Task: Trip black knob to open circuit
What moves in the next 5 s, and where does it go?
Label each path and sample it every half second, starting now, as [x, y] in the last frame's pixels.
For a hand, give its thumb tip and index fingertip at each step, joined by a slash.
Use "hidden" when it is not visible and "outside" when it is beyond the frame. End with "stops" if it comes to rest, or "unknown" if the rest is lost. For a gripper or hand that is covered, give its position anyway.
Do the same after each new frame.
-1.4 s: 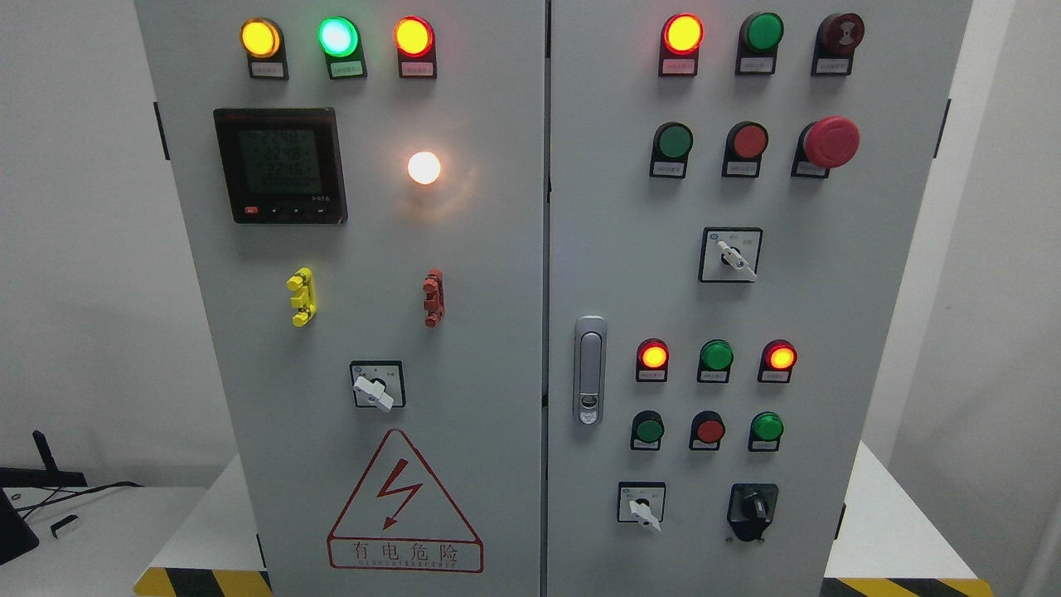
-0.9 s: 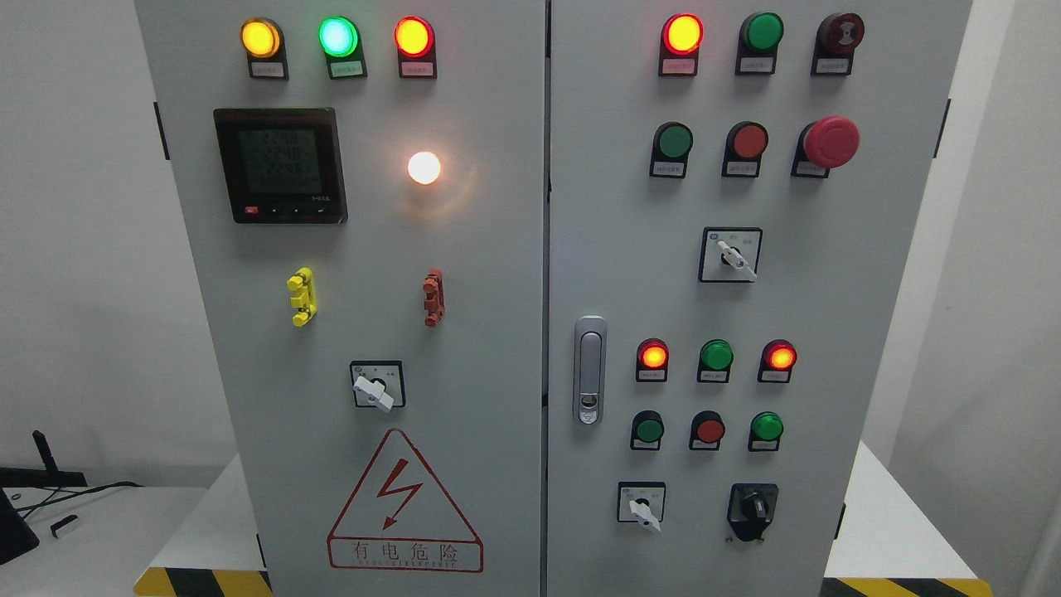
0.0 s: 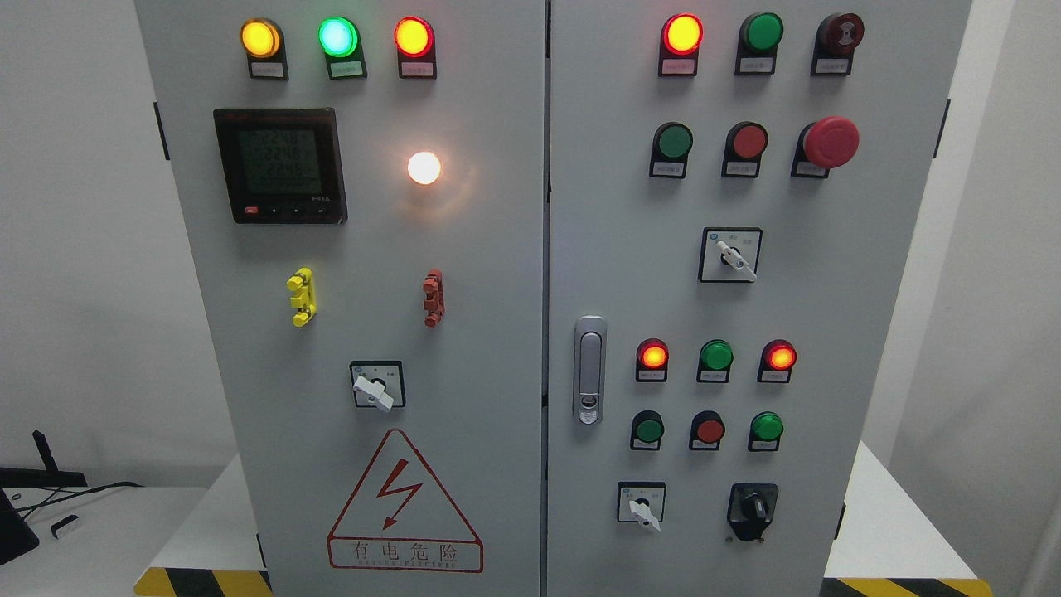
robot hand: outside outside outside outside outside outside [872, 594]/[889, 574] [840, 580]/[856, 560] [810, 563]/[825, 545] [796, 552]/[809, 537] [785, 543]/[796, 530]

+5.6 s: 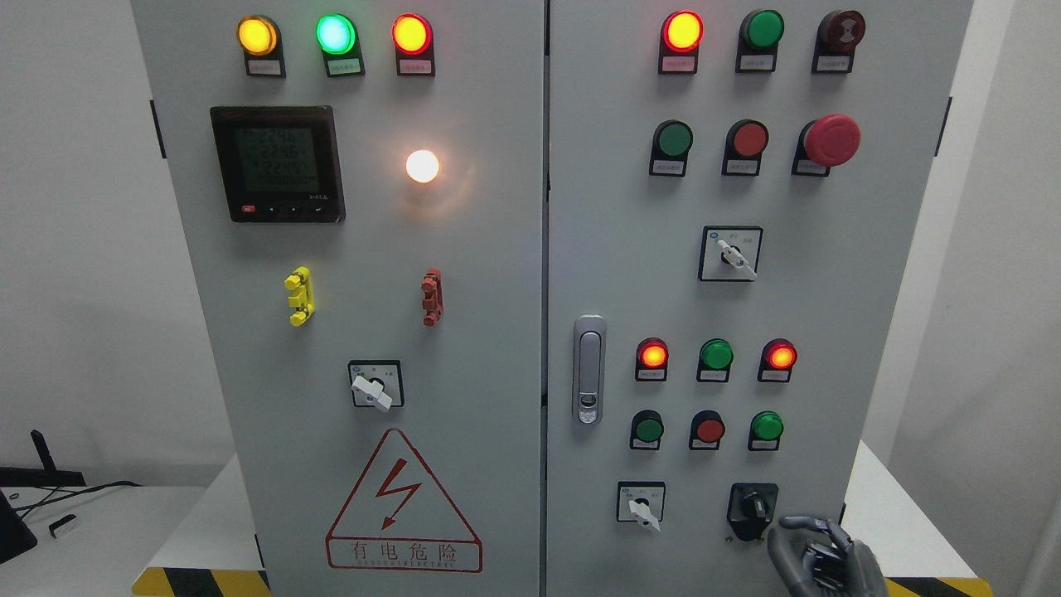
robot hand: [773, 532]/[781, 522] [768, 529]/[776, 522] [766, 529]/[774, 521] [768, 529]/[774, 519] [768, 529]/[776, 522] [763, 534]/[772, 525] [756, 537]/[765, 523] [750, 538]/[761, 523] [748, 540]/[761, 524] [739, 543]/[754, 528] [725, 541]/[739, 536]

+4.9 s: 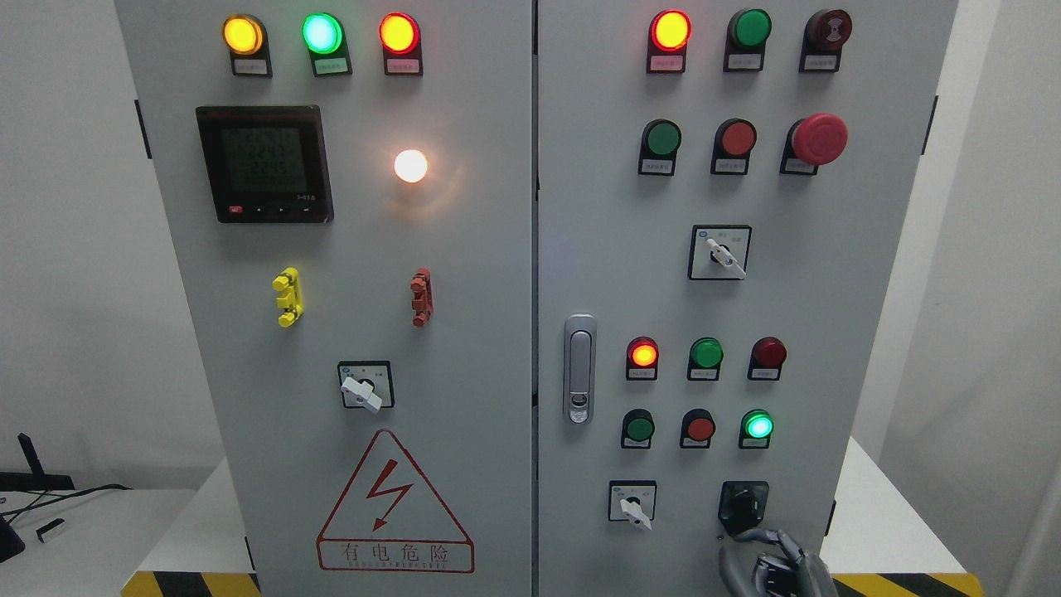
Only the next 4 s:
robot hand: [724, 541]/[739, 536] [726, 542]/[739, 537] [736, 546]/[744, 536] [745, 548]/[752, 536] [754, 551]/[759, 537] [775, 570]/[780, 562] outside outside outside

